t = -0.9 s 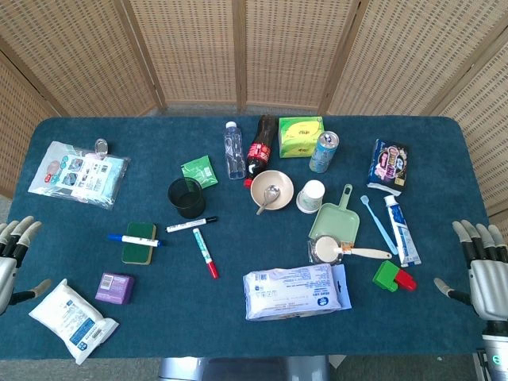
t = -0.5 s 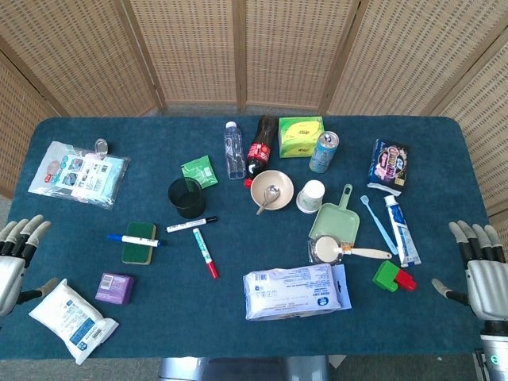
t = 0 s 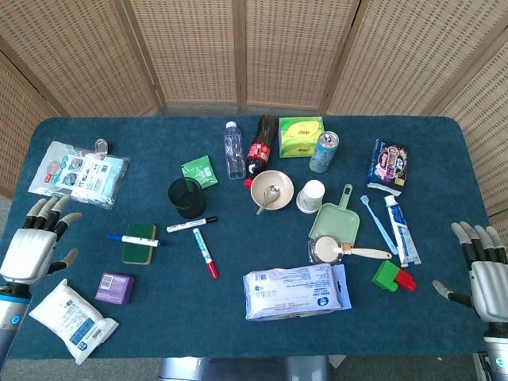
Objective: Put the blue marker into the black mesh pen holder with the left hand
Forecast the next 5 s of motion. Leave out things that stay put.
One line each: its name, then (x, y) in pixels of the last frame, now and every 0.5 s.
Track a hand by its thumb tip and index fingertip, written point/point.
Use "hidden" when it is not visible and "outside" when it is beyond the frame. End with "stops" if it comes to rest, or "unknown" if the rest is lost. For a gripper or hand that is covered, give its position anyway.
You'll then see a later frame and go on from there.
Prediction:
blue marker: (134, 240) (134, 240) (134, 240) (134, 240) (134, 240) (134, 240) (135, 240) (132, 237) (120, 207) (120, 177) (141, 168)
left robot hand: (76, 251)/(80, 215) (106, 249)/(111, 221) (119, 249)/(125, 224) (128, 250)/(133, 227) (132, 247)/(136, 229) (135, 246)/(138, 233) (136, 245)/(138, 235) (133, 242)/(136, 232) (124, 210)/(129, 200) (123, 180)/(131, 170) (139, 172)/(148, 165)
right robot hand: (434, 282)/(453, 225) (436, 281)/(456, 224) (437, 281)/(459, 223) (439, 281)/(461, 223) (441, 279)/(465, 222) (441, 279)/(465, 222) (440, 279)/(465, 222) (440, 279)/(466, 222) (441, 279)/(466, 222) (442, 279)/(468, 221) (447, 278)/(475, 220)

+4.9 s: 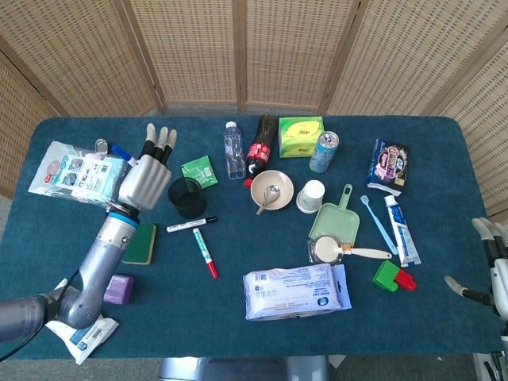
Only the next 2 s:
blue marker: (137, 166) (158, 175) (181, 191) stops
left robot hand: (136, 171)/(144, 164) (151, 179)/(163, 170) (159, 182)/(179, 151) (153, 176)/(163, 139) (101, 197)/(108, 144)
right robot hand: (446, 278)/(474, 220) (451, 277)/(480, 220) (454, 277)/(486, 220) (454, 278)/(485, 221) (444, 280)/(470, 223)

